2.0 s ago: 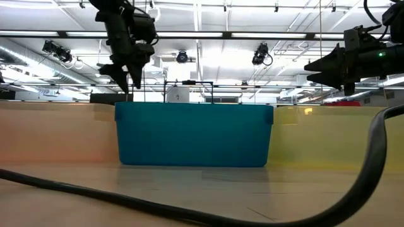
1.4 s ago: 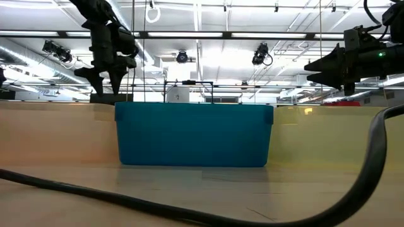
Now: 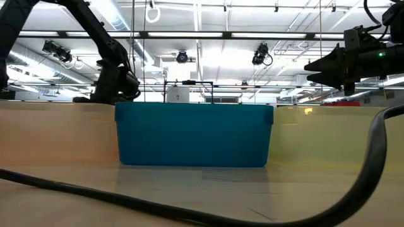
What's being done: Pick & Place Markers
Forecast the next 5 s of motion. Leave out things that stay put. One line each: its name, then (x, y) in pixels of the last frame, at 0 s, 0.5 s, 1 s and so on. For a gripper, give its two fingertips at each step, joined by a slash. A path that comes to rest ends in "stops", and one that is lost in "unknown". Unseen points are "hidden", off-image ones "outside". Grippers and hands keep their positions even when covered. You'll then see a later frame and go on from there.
robot's left gripper: (87, 128)/(100, 129) (83, 137)/(95, 140) (82, 139)/(92, 141) (82, 140)/(93, 143) (77, 139)/(87, 144) (78, 140)/(88, 144) (88, 137)/(98, 140) (81, 139)/(91, 142) (84, 138)/(93, 140) (82, 140)/(92, 143) (89, 143)/(97, 144)

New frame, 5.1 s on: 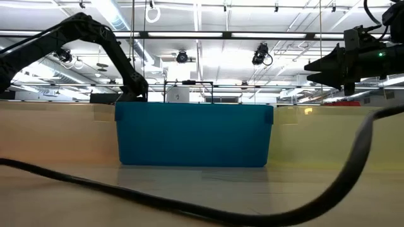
purple marker: hidden hidden hidden hidden hidden hidden (141, 95) (132, 94) (115, 93) (104, 99) hidden
robot's left gripper: (90, 143)/(98, 144) (90, 144)/(94, 145) (91, 144)/(93, 144) (104, 131)/(105, 131) (123, 114)/(123, 114) (131, 109)/(130, 108) (145, 95)/(143, 95) (139, 87)/(136, 86) (118, 84)/(114, 84) (102, 91)/(98, 91) (87, 123)/(83, 123)

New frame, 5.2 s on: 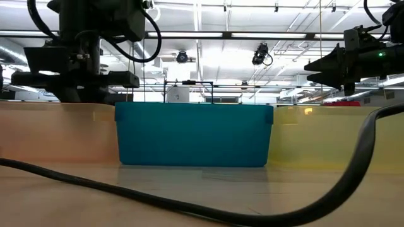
robot's left gripper: (83, 132)/(79, 132) (86, 136)/(75, 137) (100, 133)/(74, 135) (126, 104)/(104, 104) (140, 94)/(134, 93) (126, 99)/(135, 98) (122, 100)/(135, 99) (109, 110)/(123, 109) (85, 113)/(99, 112) (60, 121)/(76, 122) (46, 131)/(62, 133)

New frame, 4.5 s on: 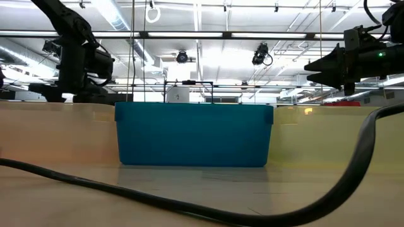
robot's left gripper: (60, 121)/(76, 122) (46, 131)/(62, 133) (38, 137)/(56, 140) (35, 143)/(52, 147) (47, 147)/(62, 147) (53, 147)/(59, 147) (56, 143)/(59, 143) (65, 123)/(68, 123) (55, 107)/(58, 107) (58, 104)/(61, 105) (59, 103)/(62, 103)

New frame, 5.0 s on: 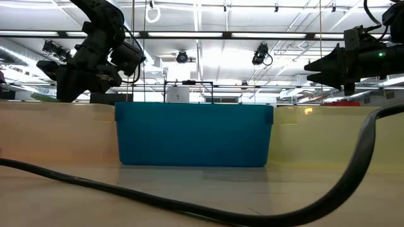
purple marker: (47, 99) (74, 91) hidden hidden hidden hidden hidden hidden hidden hidden hidden
green marker: (47, 99) (74, 91) hidden hidden hidden hidden hidden hidden hidden hidden hidden
robot's left gripper: (59, 103)/(62, 103) (84, 94)/(87, 94) (88, 97)/(91, 97) (81, 127)/(85, 127) (80, 145)/(84, 146) (78, 141)/(103, 142) (104, 118)/(126, 112) (124, 94)/(131, 82) (125, 88)/(126, 72) (119, 82)/(114, 65) (116, 83)/(110, 67)

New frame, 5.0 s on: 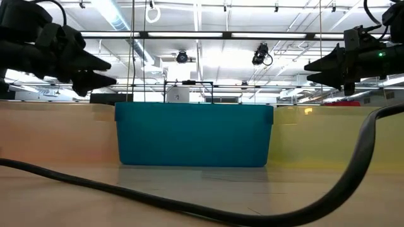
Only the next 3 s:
robot's left gripper: (116, 83)/(110, 67) (113, 71)/(108, 55) (114, 71)/(109, 52) stops

